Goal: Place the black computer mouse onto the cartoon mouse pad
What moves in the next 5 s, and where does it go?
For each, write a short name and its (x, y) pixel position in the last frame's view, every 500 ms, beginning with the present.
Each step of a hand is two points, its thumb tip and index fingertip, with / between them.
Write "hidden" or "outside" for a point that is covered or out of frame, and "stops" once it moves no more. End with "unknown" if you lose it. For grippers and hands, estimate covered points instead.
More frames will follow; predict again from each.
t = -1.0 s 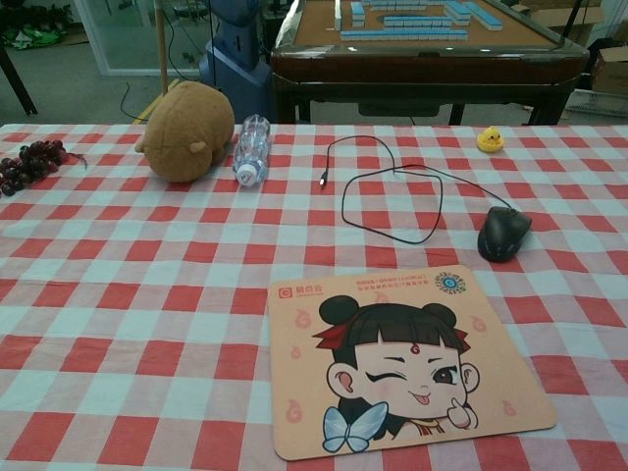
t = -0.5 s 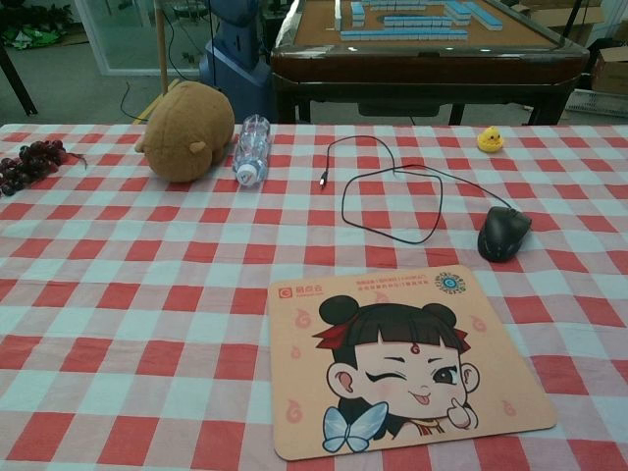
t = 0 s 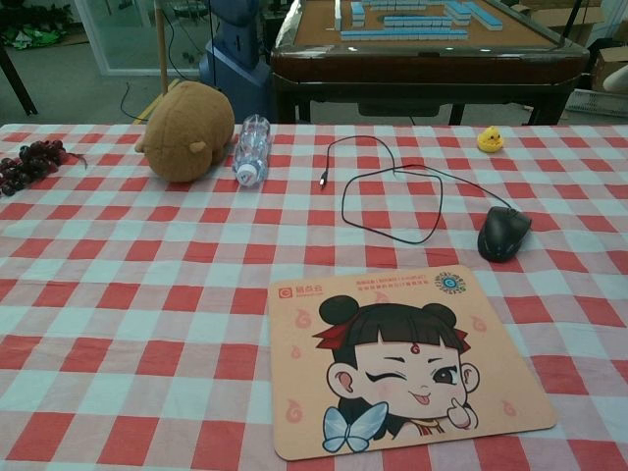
black wired computer mouse: (503, 234) (503, 234) (503, 234) (503, 234) (503, 234) (504, 234) (500, 230) (482, 224) (457, 242) (427, 284) (407, 315)
silver robot hand: (626, 137)/(606, 87) (588, 175)/(532, 121) (565, 193)/(510, 147) (549, 214)/(498, 176) (537, 232)/(488, 198) (525, 243)/(482, 210) (521, 242)/(483, 210) (506, 235)/(463, 204) (484, 249)/(434, 223) (454, 282)/(400, 264) (433, 308)/(376, 297)

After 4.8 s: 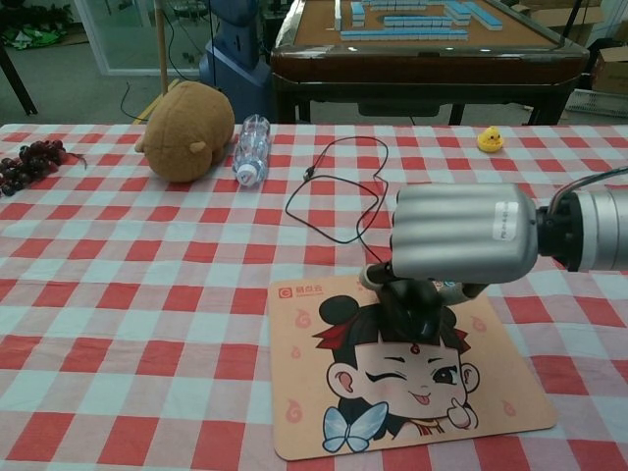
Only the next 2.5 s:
black wired computer mouse: (409, 307) (405, 328) (401, 342) stops
silver robot hand: (435, 298)/(378, 286) (432, 322)/(373, 314) (429, 334)/(357, 327) (461, 304)/(378, 284) (574, 239)/(511, 192) outside

